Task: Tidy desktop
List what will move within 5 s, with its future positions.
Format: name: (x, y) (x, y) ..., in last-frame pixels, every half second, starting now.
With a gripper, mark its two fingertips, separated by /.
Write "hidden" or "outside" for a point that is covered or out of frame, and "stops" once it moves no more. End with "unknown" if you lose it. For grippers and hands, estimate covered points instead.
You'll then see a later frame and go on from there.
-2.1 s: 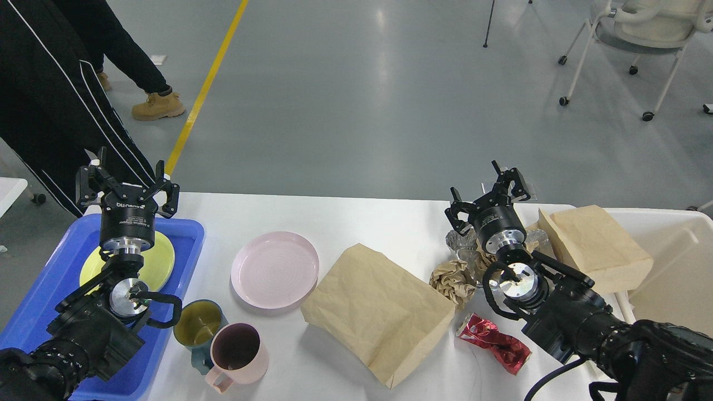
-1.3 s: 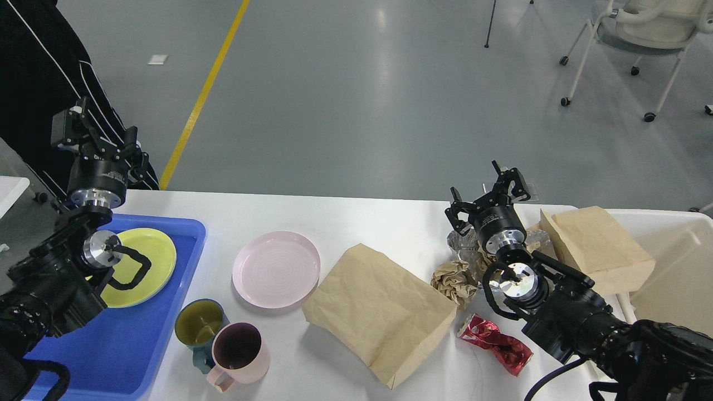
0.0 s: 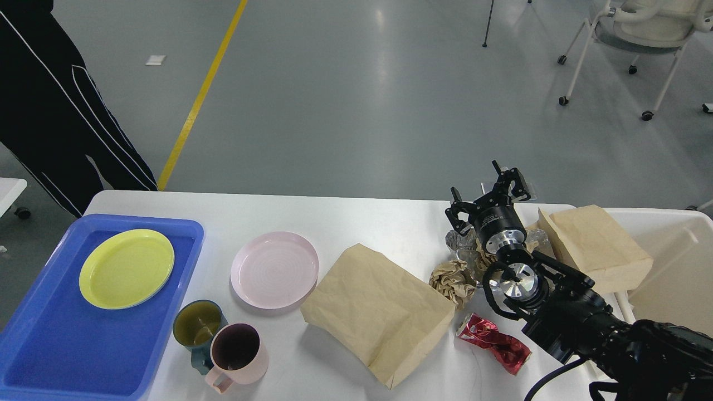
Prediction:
robot's left gripper: outside (280, 179)/(246, 200) (268, 178)/(231, 198) (268, 182)/(232, 202) (268, 187)/(232, 208) (282, 236)/(244, 261) (233, 299)/(186, 307) (187, 317)/(139, 310) (185, 329)/(139, 322) (184, 331)/(141, 324) (187, 338)/(156, 334)

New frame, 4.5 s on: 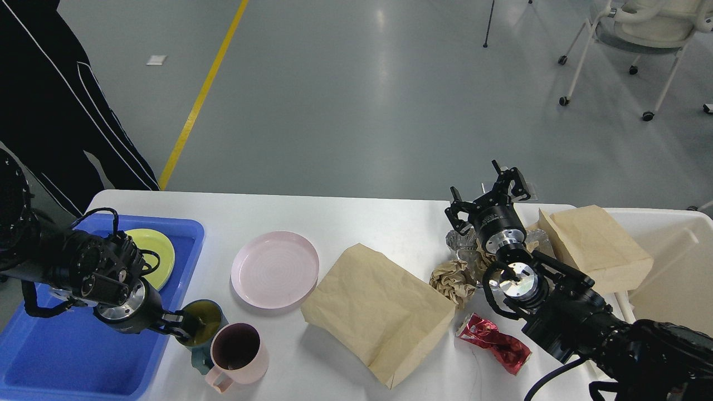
teal mug with yellow interior: (200, 332) (200, 332) (194, 338) (185, 333) (162, 293) (83, 260) (11, 288) (11, 317) (14, 343) (15, 344) (21, 346)
robot's left gripper: (184, 331)/(141, 324) (187, 339)/(156, 334) (177, 335)/(173, 334) (169, 330)/(169, 330) (140, 292)/(140, 292) (54, 213)/(54, 213) outside outside outside (9, 334)/outside (9, 342)/outside

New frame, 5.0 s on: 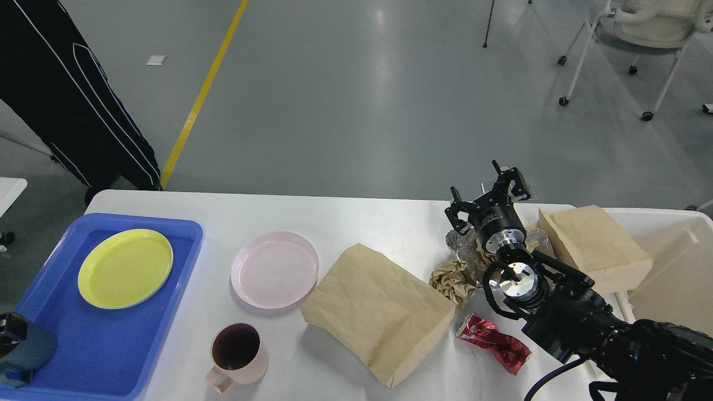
robot's left gripper: (9, 341)/outside (20, 222)/outside (160, 136)/(108, 143) (221, 208)/(172, 209) (238, 308)/(192, 298) (238, 337)/(193, 326) (225, 347)/(181, 334) (230, 352)/(186, 341) (229, 353)/(186, 343) (223, 352)/(198, 347) (209, 352)/(209, 352)

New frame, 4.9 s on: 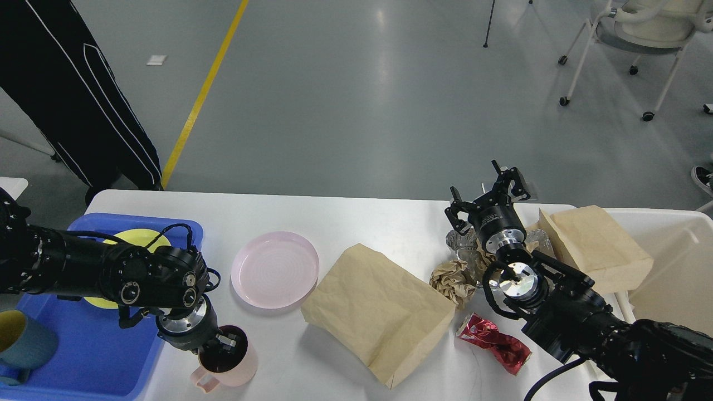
pink mug: (226, 358) (224, 351) (126, 216) (58, 234) (57, 305) (75, 335) (77, 345) stops
robot's left gripper: (209, 353)/(209, 353) (208, 345)/(208, 345) (106, 215)/(106, 215) (36, 236)/(36, 236) (32, 305)/(32, 305) (50, 335)/(50, 335) (83, 339)/(29, 346) (84, 339)/(23, 346) (90, 325)/(28, 332) (117, 214)/(59, 223) (142, 193)/(89, 208)

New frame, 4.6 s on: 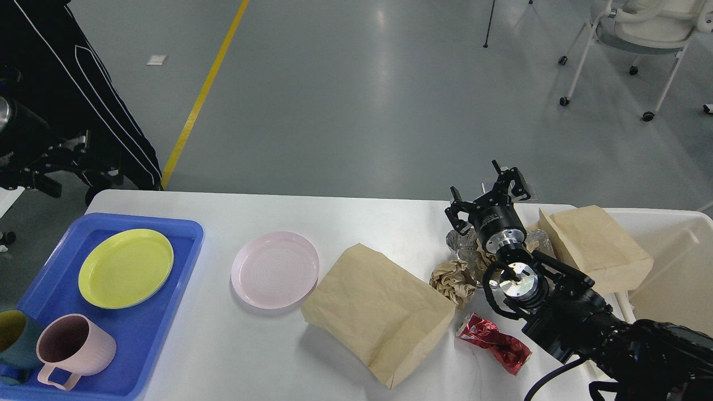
pink plate: (275, 270) (275, 270) (275, 270) (275, 270) (275, 270) (275, 270) (280, 269) (272, 238) (188, 162) (126, 224) (119, 246)
robot's left gripper: (119, 181)/(62, 191) (168, 236)/(118, 251) (233, 272)/(195, 298) (248, 279)/(219, 306) (254, 285)/(234, 305) (240, 290)/(234, 296) (238, 298)/(238, 298) (241, 281)/(241, 281) (110, 113)/(110, 113) (64, 240)/(64, 240) (64, 267)/(64, 267)

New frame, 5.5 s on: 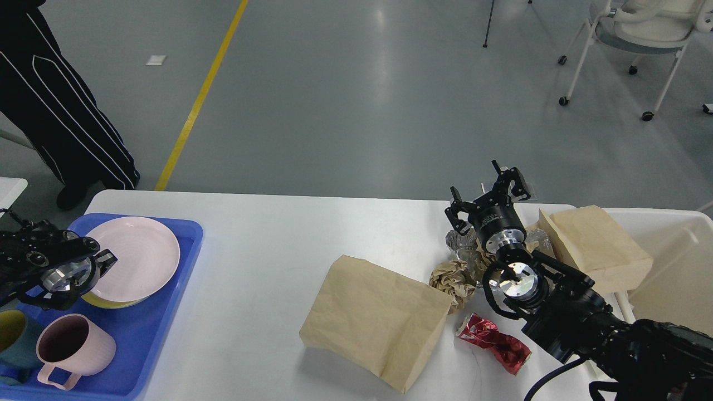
pink plate: (129, 258) (107, 254) (92, 243) (94, 250) (118, 255) (142, 262) stops
yellow plate: (124, 268) (106, 264) (100, 262) (99, 262) (119, 261) (141, 264) stops
robot's left gripper: (80, 285)/(80, 285) (57, 281)/(57, 281) (43, 270)/(43, 270) (38, 276)/(38, 276) (80, 278)/(79, 278) (105, 270)/(62, 301) (108, 240)/(74, 278) (165, 209)/(139, 250) (147, 182)/(135, 227) (146, 139)/(177, 173) (138, 121)/(177, 152)

